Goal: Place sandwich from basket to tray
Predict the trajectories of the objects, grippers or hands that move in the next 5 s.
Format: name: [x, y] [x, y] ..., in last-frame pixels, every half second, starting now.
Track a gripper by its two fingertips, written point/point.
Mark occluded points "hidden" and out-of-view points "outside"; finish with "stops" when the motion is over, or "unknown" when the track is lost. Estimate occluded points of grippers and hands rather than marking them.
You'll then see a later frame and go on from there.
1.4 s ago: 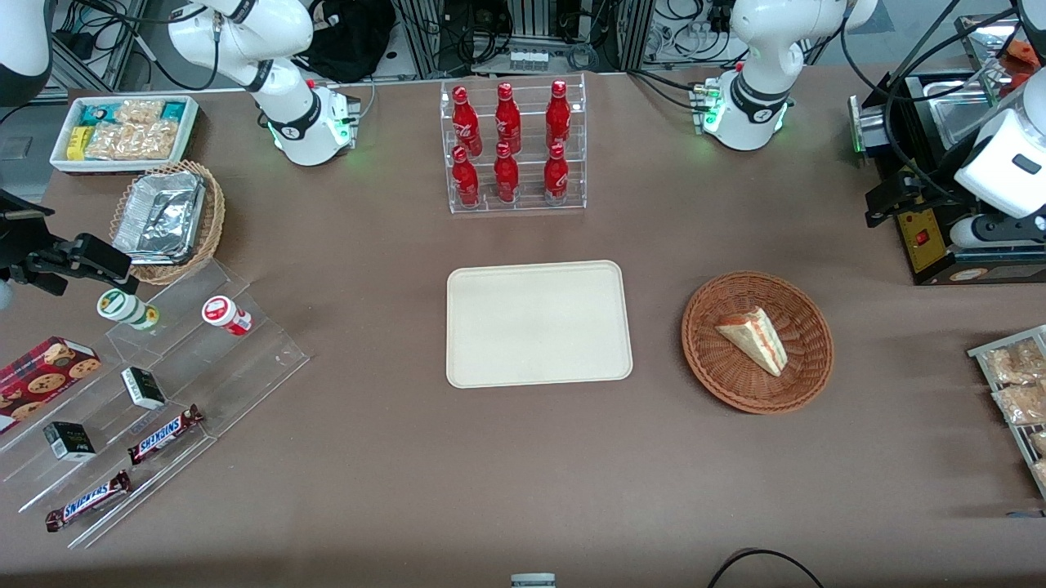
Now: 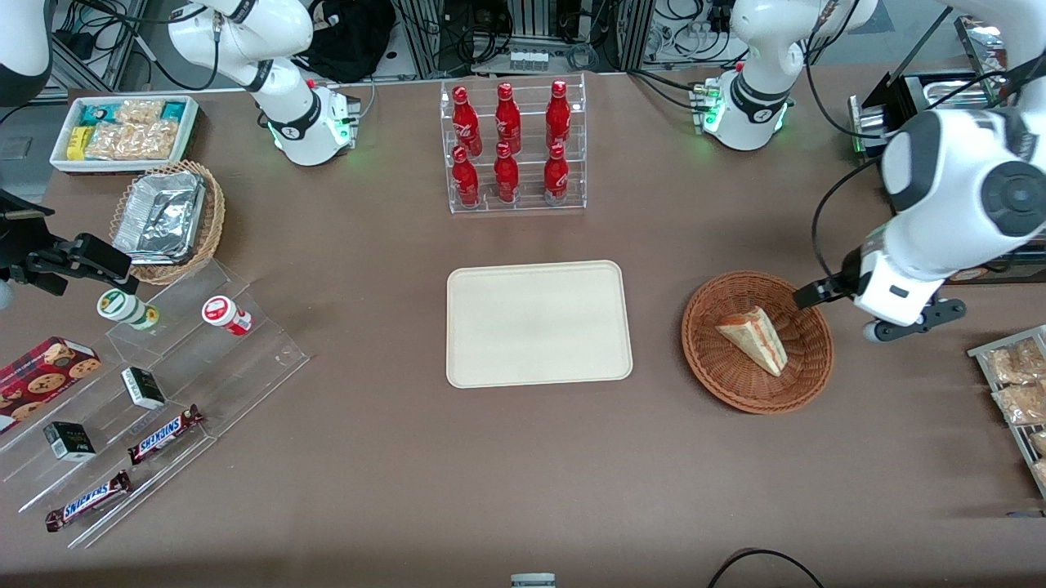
triangular sandwich: [753, 340] [753, 340] [753, 340] [753, 340] [753, 340] [753, 340] [767, 337] [729, 328] [655, 324] [569, 325] [542, 325]
gripper: [801, 303]/[849, 287] [774, 315]/[808, 283] [755, 324]/[783, 292] [746, 335]/[773, 303] [740, 340]/[765, 308] [741, 339]/[757, 318] [760, 328]/[764, 322] [747, 310]/[752, 305] [640, 298]/[646, 295] [555, 303]/[561, 301] [536, 306]/[543, 305]

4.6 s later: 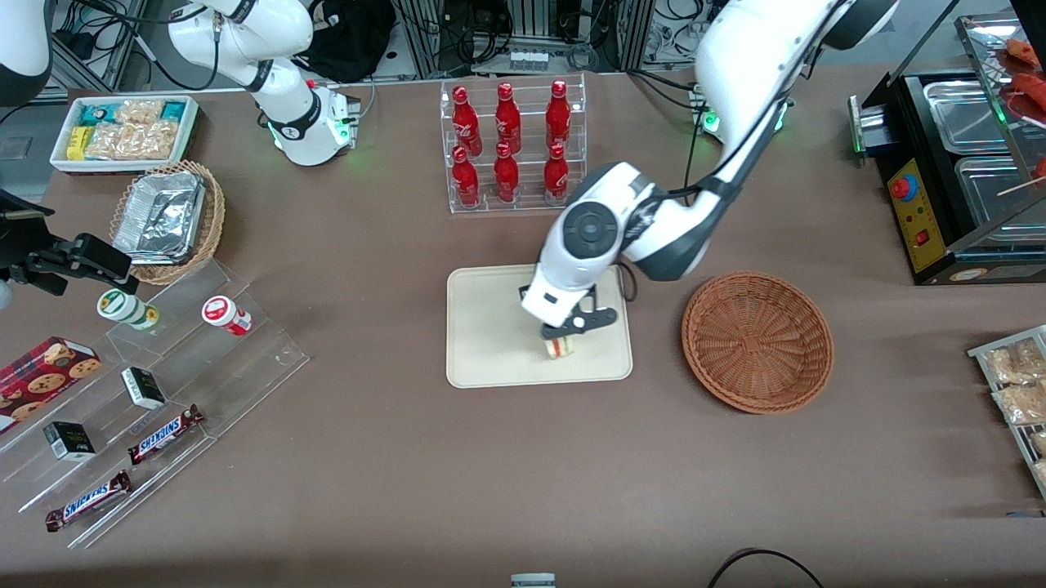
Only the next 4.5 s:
triangular sandwich: [556, 325] [540, 325] [529, 322] stops
gripper: [547, 301]/[554, 300] [533, 306]/[539, 305] [524, 304]/[533, 303] [510, 310]/[550, 304] [592, 308]/[643, 291] [749, 275]/[808, 257] [849, 250]/[915, 240] [884, 224]/[953, 218] stops

